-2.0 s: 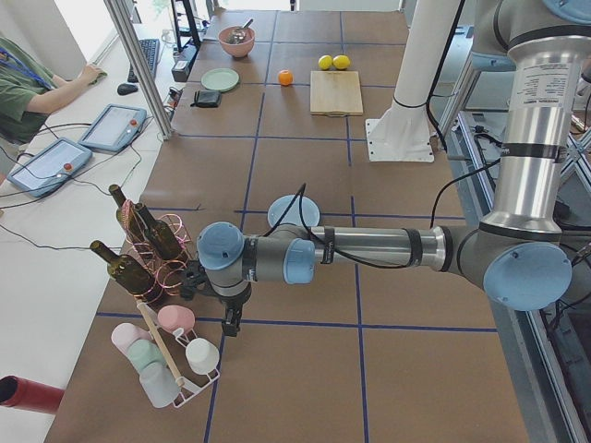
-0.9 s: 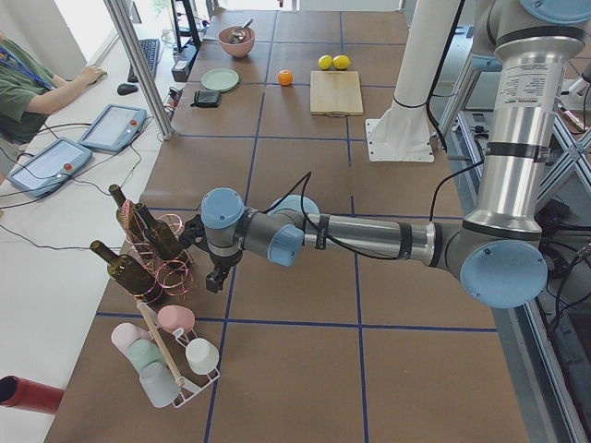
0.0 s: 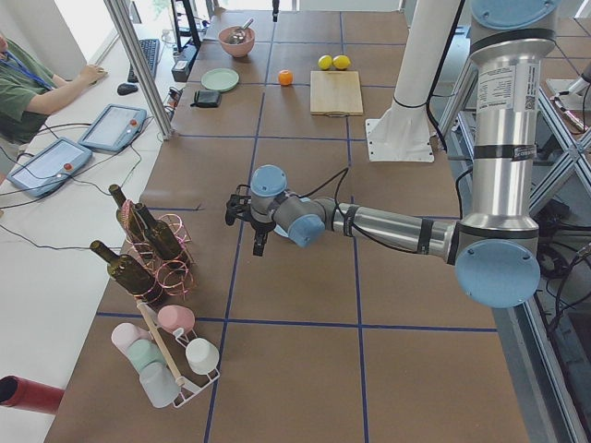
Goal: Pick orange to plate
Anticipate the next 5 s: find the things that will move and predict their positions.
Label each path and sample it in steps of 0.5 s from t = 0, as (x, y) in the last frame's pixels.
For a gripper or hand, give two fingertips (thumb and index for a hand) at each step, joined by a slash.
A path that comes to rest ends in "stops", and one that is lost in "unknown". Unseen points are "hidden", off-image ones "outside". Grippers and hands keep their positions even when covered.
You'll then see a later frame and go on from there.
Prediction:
light blue plate: (294, 215) (294, 215) (294, 215) (294, 215) (294, 215) (294, 214) (295, 212) (280, 180) (266, 150) (275, 143) (284, 135)
person's hand: (97, 67)/(106, 73) (56, 43)/(57, 39) (43, 32)/(40, 23) (52, 32)/(51, 23) (61, 32)/(62, 23) (64, 32)/(67, 23) (65, 32)/(69, 23) (65, 32)/(69, 23) (64, 31)/(68, 22) (62, 30)/(66, 22) (60, 30)/(63, 21)
robot's left gripper: (257, 252)/(263, 227) (275, 248)/(277, 225) (284, 247)/(284, 225) (289, 246)/(289, 225) (290, 246)/(291, 227) (290, 241)/(290, 234) (293, 232)/(293, 231) (287, 205)/(287, 204) (271, 161)/(271, 161) (282, 147)/(282, 146) (289, 147)/(289, 146)
robot's right gripper: (275, 23)/(274, 17) (275, 29)/(275, 24) (275, 33)/(276, 28) (275, 33)/(275, 28) (275, 33)/(275, 28) (275, 33)/(275, 27) (275, 32)/(275, 27) (275, 33)/(276, 28) (277, 41)/(277, 35) (277, 47)/(278, 40) (277, 48)/(278, 41)

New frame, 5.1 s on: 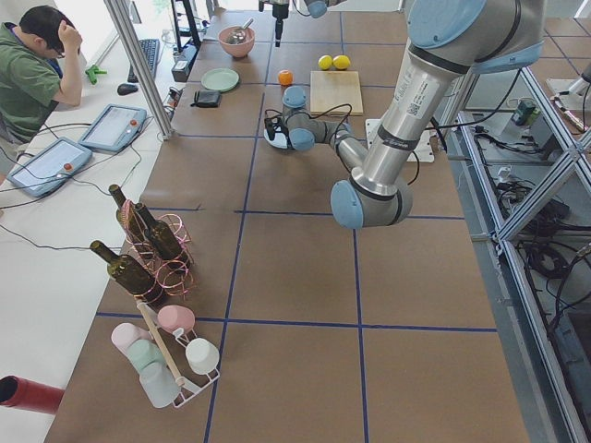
person's hand: (60, 30)/(63, 21) (61, 32)/(60, 24) (64, 33)/(63, 24) (67, 33)/(66, 23) (72, 35)/(72, 25) (76, 36)/(77, 28) (70, 33)/(71, 25) (64, 31)/(64, 22) (60, 31)/(60, 22) (59, 33)/(57, 23) (57, 34)/(53, 24)
robot's left gripper: (289, 147)/(289, 146) (288, 151)/(284, 140) (280, 151)/(275, 132) (279, 152)/(274, 133) (279, 152)/(274, 132) (278, 152)/(274, 132) (278, 151)/(274, 132) (274, 151)/(272, 131) (260, 154)/(265, 133) (257, 173)/(266, 154) (249, 197)/(258, 176)
robot's right gripper: (277, 48)/(278, 41) (278, 49)/(278, 42) (282, 64)/(283, 55) (285, 76)/(284, 65) (283, 82)/(282, 71) (284, 84)/(283, 74) (284, 85)/(284, 74) (284, 83)/(283, 74) (279, 88)/(279, 81) (276, 106)/(277, 99) (277, 123)/(278, 115)

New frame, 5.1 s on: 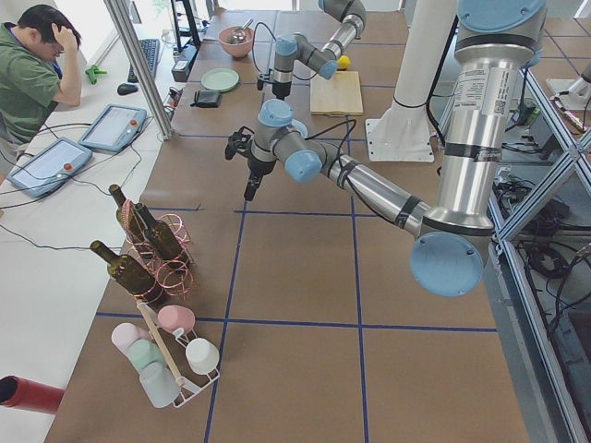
robot's left gripper: (248, 200)/(257, 180) (245, 213)/(254, 193) (240, 223)/(249, 202) (234, 236)/(245, 214) (230, 259)/(243, 235) (230, 299)/(244, 269) (243, 328)/(256, 296) (247, 332)/(259, 299) stops
robot's right gripper: (278, 126)/(279, 117) (283, 134)/(283, 125) (282, 131)/(282, 119) (275, 100)/(276, 87) (274, 59)/(272, 49) (279, 30)/(275, 22) (287, 15)/(282, 7) (288, 7)/(285, 1) (292, 8)/(291, 2) stops

